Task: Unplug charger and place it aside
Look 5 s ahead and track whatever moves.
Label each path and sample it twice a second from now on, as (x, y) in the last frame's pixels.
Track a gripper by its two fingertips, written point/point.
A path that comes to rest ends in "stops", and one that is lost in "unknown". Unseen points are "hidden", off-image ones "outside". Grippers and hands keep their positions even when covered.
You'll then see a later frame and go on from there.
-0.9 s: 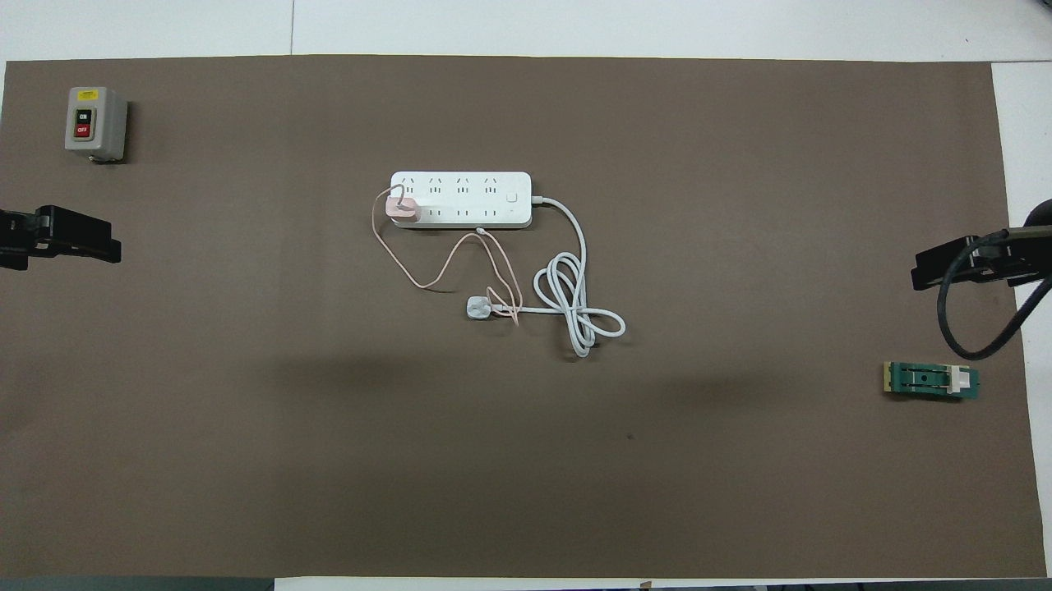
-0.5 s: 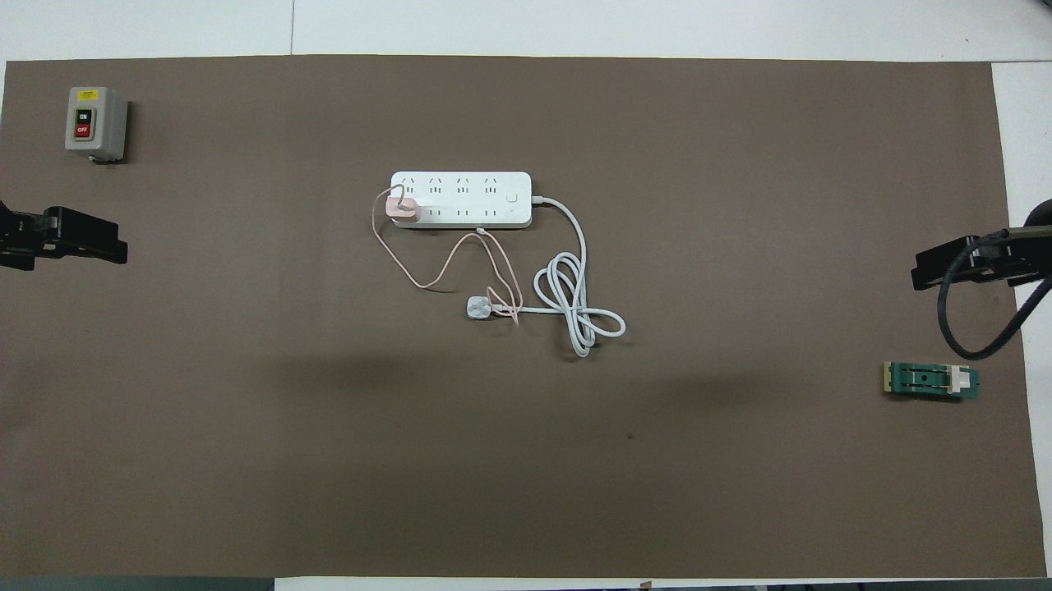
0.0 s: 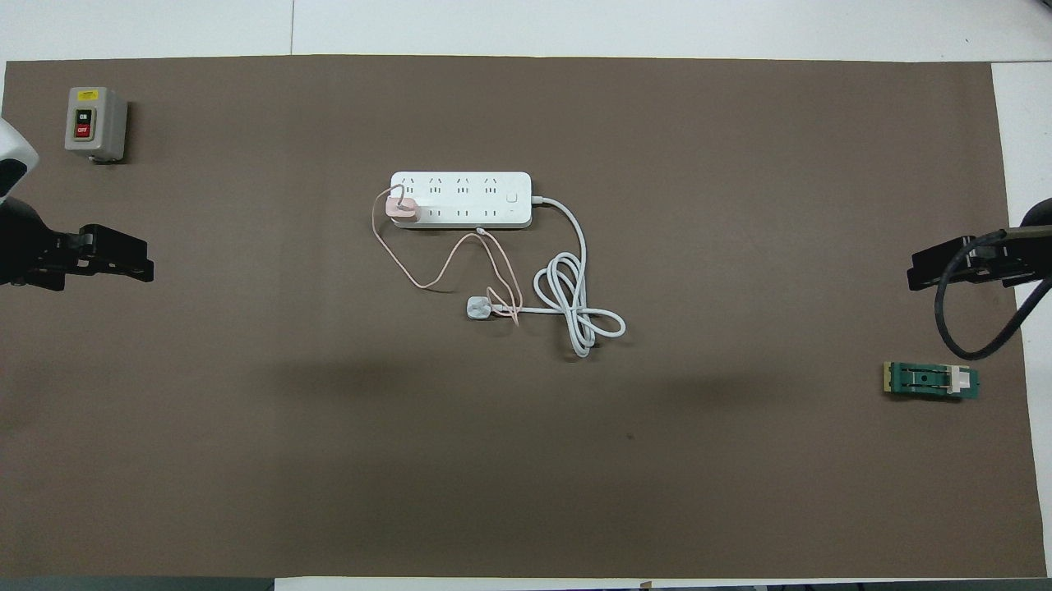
pink charger with cable: (403, 207) (403, 207) (403, 207) (403, 207) (403, 207) (403, 207) hidden hidden (403, 209) (394, 209) (288, 207)
robot's left gripper: (143, 270)/(58, 280) (205, 243)/(135, 286) (290, 176)/(269, 247) (359, 171)/(361, 232) (387, 169)/(392, 228) (402, 185)/(406, 242) (413, 193)/(416, 243) (410, 195)/(412, 239) (407, 210)/(407, 217) (402, 210)/(402, 211) (298, 209)/(298, 210)
robot's right gripper: (1006, 275)/(917, 278) (832, 292)/(764, 256) (600, 271)/(569, 213) (524, 251)/(511, 194) (520, 242)/(510, 188) (519, 231)/(510, 177) stops

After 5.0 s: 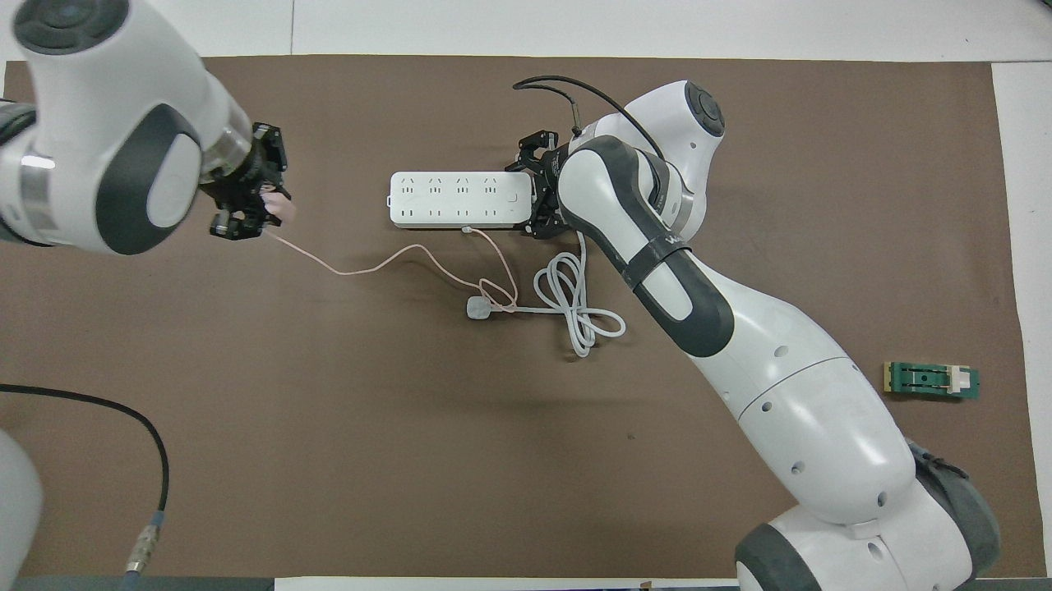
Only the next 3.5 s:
pink charger with cable: (276, 207) (111, 218) (190, 278) (204, 289) stops
robot's left gripper: (277, 210)/(276, 211) (113, 218)/(112, 219) (162, 212)/(126, 257) (167, 213)/(96, 249) (131, 269)/(42, 281) (132, 283)/(46, 289) (129, 277)/(41, 281) (128, 272)/(40, 276)
robot's right gripper: (518, 224)/(510, 174) (539, 208)/(529, 150) (681, 203)/(645, 139) (904, 216)/(829, 185) (1032, 250)/(936, 260) (1037, 263)/(942, 279) (1038, 275)/(943, 287) (1032, 291)/(939, 303)

